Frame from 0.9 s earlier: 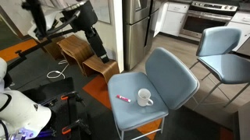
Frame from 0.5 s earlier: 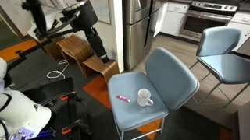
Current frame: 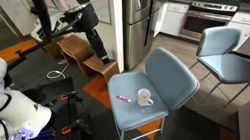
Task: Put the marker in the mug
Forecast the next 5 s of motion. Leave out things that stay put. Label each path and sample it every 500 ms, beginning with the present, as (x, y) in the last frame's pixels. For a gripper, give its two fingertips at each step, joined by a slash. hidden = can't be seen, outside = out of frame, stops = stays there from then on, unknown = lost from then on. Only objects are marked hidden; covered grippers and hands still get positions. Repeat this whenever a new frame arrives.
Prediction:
pink marker: (123, 98) (123, 98) (123, 98) (123, 98) (123, 98) (123, 98) (123, 98) (124, 98) (127, 93) (129, 82) hidden
gripper: (108, 62)/(102, 50) (111, 72)/(108, 60) (117, 83)/(119, 72) (116, 89)/(120, 80) (118, 92)/(123, 84) (122, 97)/(126, 88) (120, 100)/(125, 92) (119, 98)/(121, 95) (123, 93)/(124, 91) (125, 81)/(126, 79) (132, 80)/(134, 78)

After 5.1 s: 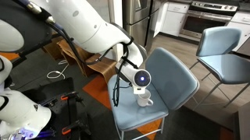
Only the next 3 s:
gripper: (135, 80)/(136, 78) (139, 79)/(141, 78) (141, 83)/(143, 82) (137, 85)/(141, 84) (135, 87)/(143, 81) (130, 85)/(137, 77) (132, 88)/(135, 79)

